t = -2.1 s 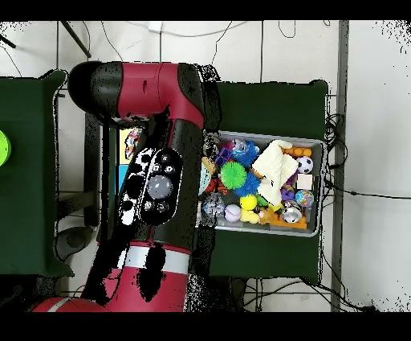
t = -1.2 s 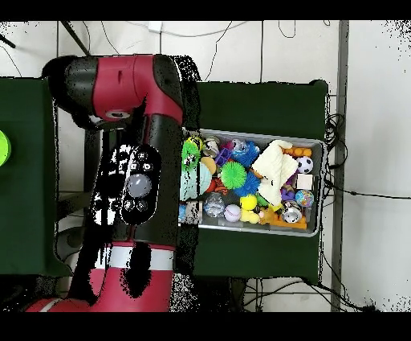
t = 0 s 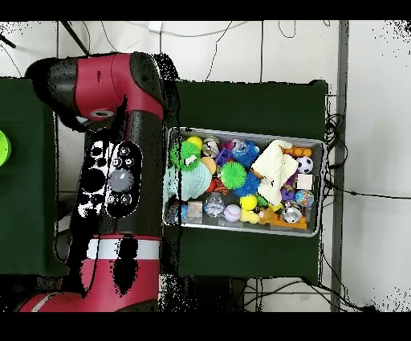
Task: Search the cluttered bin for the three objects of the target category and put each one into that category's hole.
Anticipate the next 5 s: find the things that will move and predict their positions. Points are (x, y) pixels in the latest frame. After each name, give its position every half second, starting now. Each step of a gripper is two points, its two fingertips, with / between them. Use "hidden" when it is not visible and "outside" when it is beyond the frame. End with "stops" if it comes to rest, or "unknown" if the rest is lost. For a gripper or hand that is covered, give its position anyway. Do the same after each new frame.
green plastic bowl: (3, 148) (3, 148) (3, 148) (3, 148) (3, 148) (3, 148) (3, 148) (3, 148) (4, 143) (6, 140) (6, 140)
gripper: (141, 129)/(141, 129) (143, 132)/(143, 132) (148, 139)/(148, 139) (153, 141)/(153, 141) (154, 145)/(154, 145) (153, 145)/(153, 145) (150, 154)/(150, 154) (156, 151)/(156, 151) (148, 142)/(148, 142) (142, 142)/(142, 142) (142, 142)/(142, 142)

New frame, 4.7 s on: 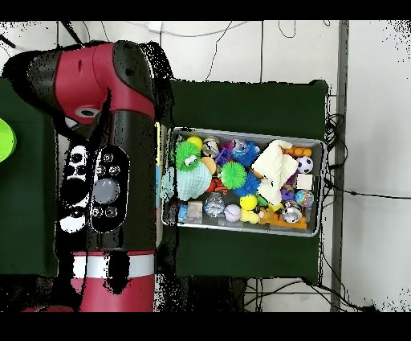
gripper: (142, 142)/(142, 142) (142, 143)/(142, 143) (144, 145)/(144, 145) (146, 147)/(146, 147) (142, 145)/(142, 145) (132, 135)/(132, 135) (135, 130)/(135, 130) (142, 128)/(142, 128) (146, 134)/(146, 134) (146, 135)/(146, 135) (143, 136)/(143, 136)

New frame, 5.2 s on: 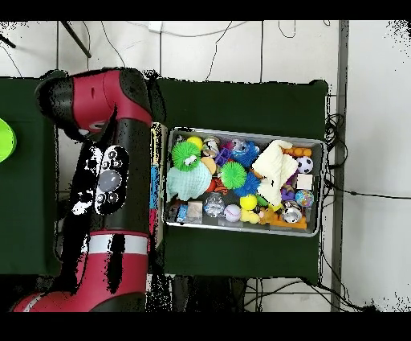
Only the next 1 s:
gripper: (142, 137)/(142, 137) (147, 141)/(147, 141) (153, 150)/(153, 150)

